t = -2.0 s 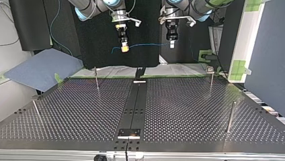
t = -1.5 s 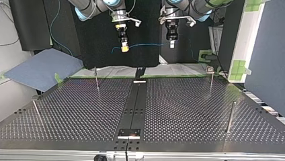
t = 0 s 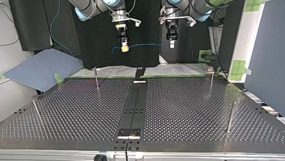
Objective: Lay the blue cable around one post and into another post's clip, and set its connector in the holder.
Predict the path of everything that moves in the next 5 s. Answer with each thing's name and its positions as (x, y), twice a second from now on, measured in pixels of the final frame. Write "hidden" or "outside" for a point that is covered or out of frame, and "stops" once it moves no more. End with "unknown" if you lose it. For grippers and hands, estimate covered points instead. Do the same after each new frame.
robot's right gripper: (125, 49) (125, 49) (125, 49) (125, 49) (125, 49) (125, 49) (125, 49) (128, 47) (129, 45) stops

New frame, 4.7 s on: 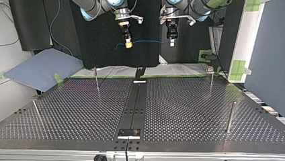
blue cable: (156, 41) (156, 40) (156, 43) (156, 46) (159, 51) (162, 56) (170, 60) (181, 64) (192, 73) (205, 85) (214, 96)
robot's left gripper: (172, 45) (170, 46) (171, 48) (173, 56) (179, 61) (189, 65) (202, 68) (219, 75) (244, 92) (267, 108) (284, 124)
robot's right gripper: (129, 45) (132, 43) (130, 45) (128, 50) (126, 58) (126, 63) (132, 63) (143, 67) (149, 74) (153, 82) (159, 90)

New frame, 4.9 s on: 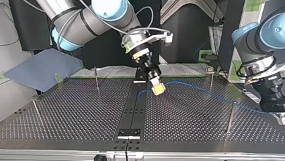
blue cable: (214, 95) (213, 100) (211, 103) (209, 104) (205, 106) (202, 108) (198, 110) (194, 111) (189, 110) (184, 109) (179, 107)
robot's left gripper: (281, 121) (276, 125) (261, 123) (260, 122) (255, 121) (247, 119) (242, 118) (241, 119) (237, 116) (235, 115) (234, 114)
robot's right gripper: (158, 88) (159, 95) (162, 98) (159, 99) (156, 101) (150, 103) (141, 106) (136, 105) (128, 100) (116, 96) (107, 91)

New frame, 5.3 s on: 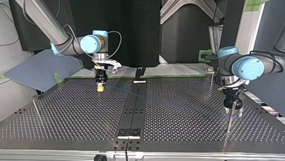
blue cable: (177, 106) (174, 99) (174, 91) (173, 91) (172, 91) (170, 89) (171, 92) stops
robot's left gripper: (234, 114) (234, 114) (233, 114) (233, 114) (232, 114) (231, 114) (228, 114) (226, 114) (226, 114) (226, 114) (234, 109)
robot's right gripper: (102, 87) (101, 74) (97, 63) (89, 57) (83, 52) (78, 51) (82, 55) (82, 57) (75, 58) (78, 58) (79, 58)

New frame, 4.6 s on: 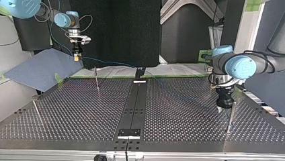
robot's left gripper: (226, 113) (237, 108) (247, 97) (260, 95) (277, 105) (258, 112) (247, 115) (228, 99) (221, 92) (226, 83) (231, 81)

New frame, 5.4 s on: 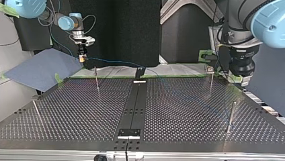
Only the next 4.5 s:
robot's left gripper: (240, 79) (247, 77) (246, 77) (243, 77) (232, 81) (206, 78) (183, 67) (169, 54) (150, 58) (136, 61)

